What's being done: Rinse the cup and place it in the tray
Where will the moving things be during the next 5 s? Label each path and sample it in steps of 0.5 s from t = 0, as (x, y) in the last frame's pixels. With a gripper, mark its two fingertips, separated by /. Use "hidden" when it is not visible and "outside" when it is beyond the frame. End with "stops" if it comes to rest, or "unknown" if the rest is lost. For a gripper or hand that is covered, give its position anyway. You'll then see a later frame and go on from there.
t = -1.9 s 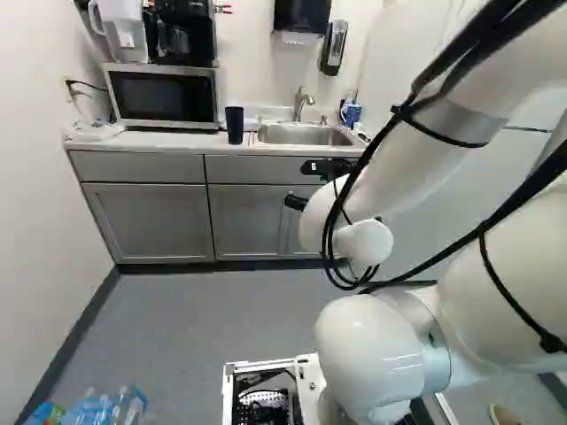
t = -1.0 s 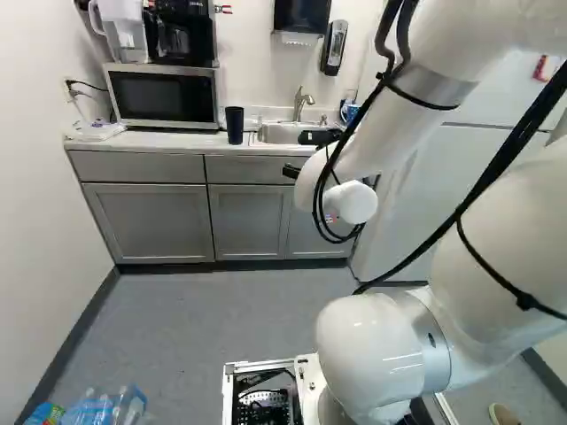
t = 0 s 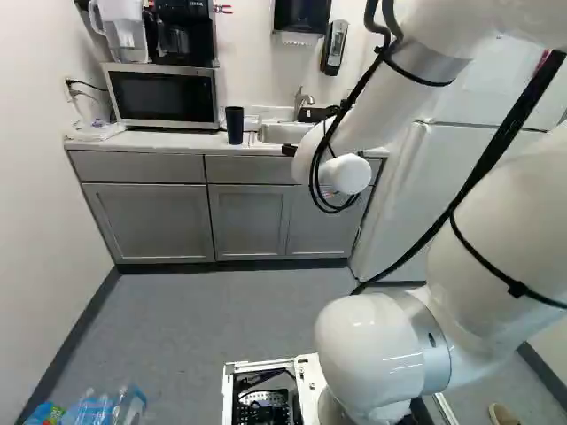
black gripper with orange tips: (289, 149)/(338, 152) (289, 141)/(338, 144) (289, 134)/(338, 137) (289, 127)/(338, 130) (289, 119)/(339, 123) (289, 113)/(340, 116) (289, 106)/(341, 110) (289, 100)/(341, 103) (289, 94)/(343, 97) (290, 87)/(344, 90) (291, 80)/(345, 83)

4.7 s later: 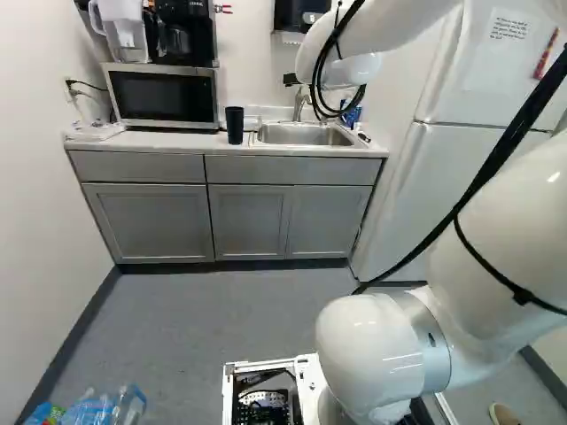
dark plastic cup: (235, 126) (235, 126) (235, 126) (233, 126) (232, 126) (237, 127) (245, 129) (253, 131) (258, 133) (252, 136) (242, 140)
metal faucet handle: (299, 91) (299, 91) (299, 91) (298, 91) (301, 92) (312, 93) (327, 95) (345, 97) (360, 99) stops
black gripper with orange tips: (291, 84)/(345, 88) (291, 77)/(346, 81) (291, 69)/(347, 73) stops

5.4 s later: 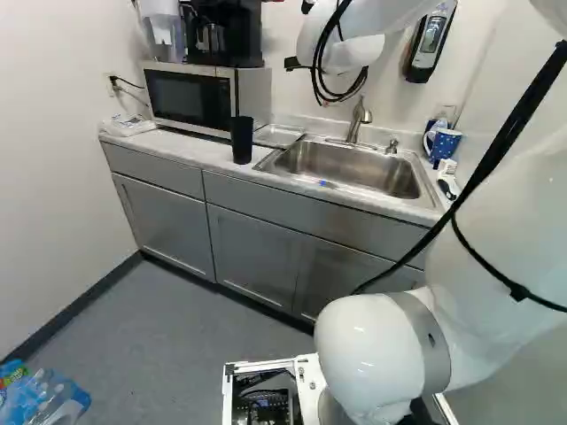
black gripper with orange tips: (291, 69)/(347, 73) (291, 70)/(344, 74) (292, 72)/(341, 76) (296, 77)/(341, 83) (303, 86)/(343, 92) (313, 95)/(350, 102) (322, 97)/(357, 104) (328, 98)/(362, 104) (329, 98)/(363, 104) (329, 96)/(363, 102) (329, 92)/(363, 98)

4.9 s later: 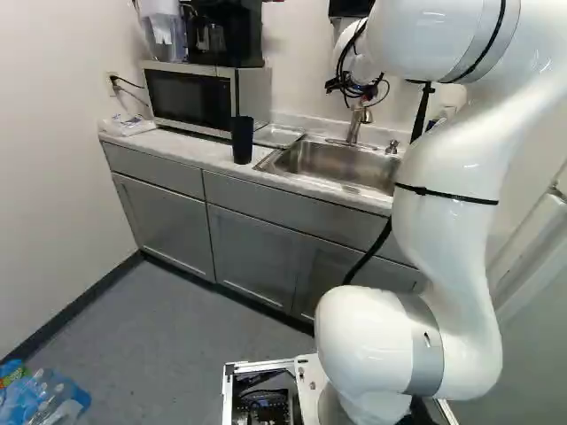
black gripper with orange tips: (329, 92)/(363, 98) (328, 90)/(362, 96) (328, 88)/(362, 93) (324, 86)/(358, 92) (318, 90)/(354, 96) (313, 98)/(351, 103) (308, 105)/(348, 110) (315, 117)/(357, 124) (325, 131)/(368, 139) (332, 139)/(376, 147) (332, 141)/(376, 149)

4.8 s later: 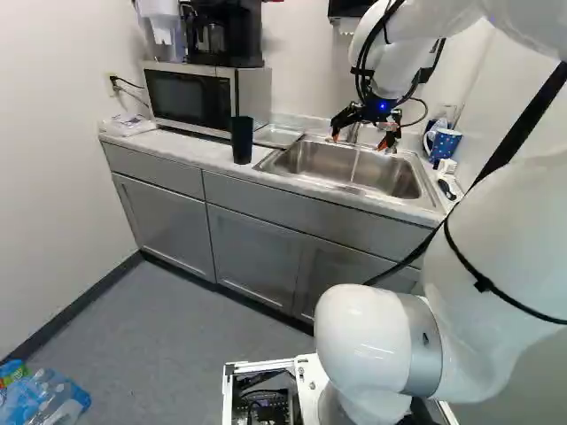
black gripper with orange tips: (335, 141)/(379, 149) (327, 141)/(371, 148) (315, 141)/(360, 147) (300, 140)/(344, 145) (285, 140)/(329, 143) (269, 141)/(313, 141) (254, 141)/(298, 140) (241, 140)/(286, 138) (236, 137)/(280, 135) (235, 135)/(277, 134) (233, 135)/(274, 134)

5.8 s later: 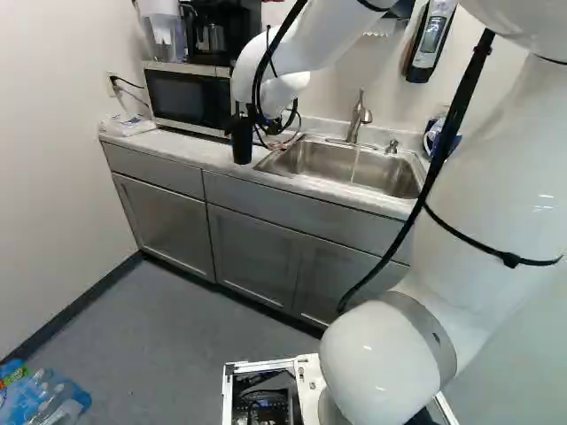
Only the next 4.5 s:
black gripper with orange tips: (229, 135)/(268, 135) (227, 134)/(265, 136) (225, 136)/(263, 139) (224, 137)/(262, 141) (223, 138)/(260, 142) (222, 137)/(259, 141) (222, 136)/(259, 139) (228, 136)/(255, 139) (231, 136)/(252, 139) (237, 131)/(258, 134)

